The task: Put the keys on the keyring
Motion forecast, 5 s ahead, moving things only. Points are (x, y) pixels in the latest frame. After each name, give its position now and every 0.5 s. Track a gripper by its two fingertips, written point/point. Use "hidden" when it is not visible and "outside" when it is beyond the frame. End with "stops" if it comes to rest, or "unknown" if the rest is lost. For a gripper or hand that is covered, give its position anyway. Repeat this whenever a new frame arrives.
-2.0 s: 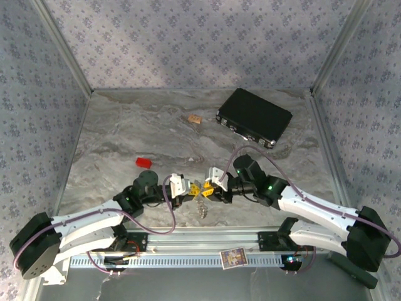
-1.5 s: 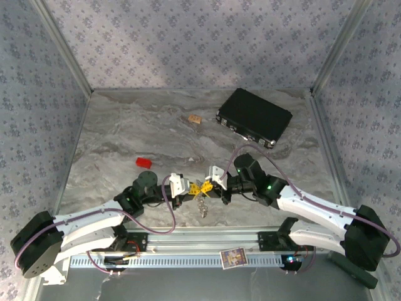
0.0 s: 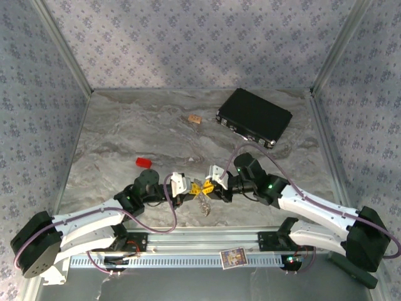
robot's right gripper: (203, 191)/(203, 188) (205, 193)/(205, 193) (205, 193)/(205, 192) (208, 197)/(209, 190) (210, 195)/(211, 187) (207, 200)/(208, 193) (206, 196)/(206, 196) (204, 196)/(204, 195) (206, 194)/(207, 192) (203, 197)/(204, 191) (205, 192)/(205, 191)

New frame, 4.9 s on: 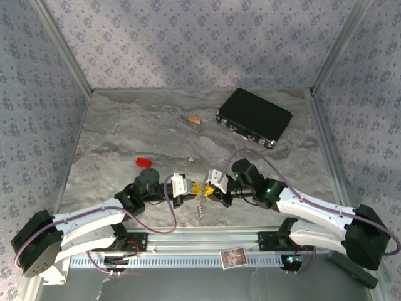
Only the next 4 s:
large metal keyring disc: (201, 200) (200, 198) (196, 192) (171, 189) (172, 190) (179, 192) (185, 195) stops
robot's left gripper: (202, 190)/(202, 190) (201, 189)/(201, 189) (186, 163)/(193, 176) (118, 149)/(138, 149) (117, 154)/(137, 152) (120, 158)/(141, 156) (108, 154)/(130, 150) (110, 150)/(132, 148) (110, 145)/(132, 142)
robot's right gripper: (204, 193)/(205, 192) (209, 190)/(209, 190) (205, 183)/(205, 182) (173, 175)/(173, 175) (200, 193)/(200, 193) (214, 205)/(214, 198) (240, 155)/(250, 148) (259, 152)/(273, 148) (265, 144)/(286, 144)

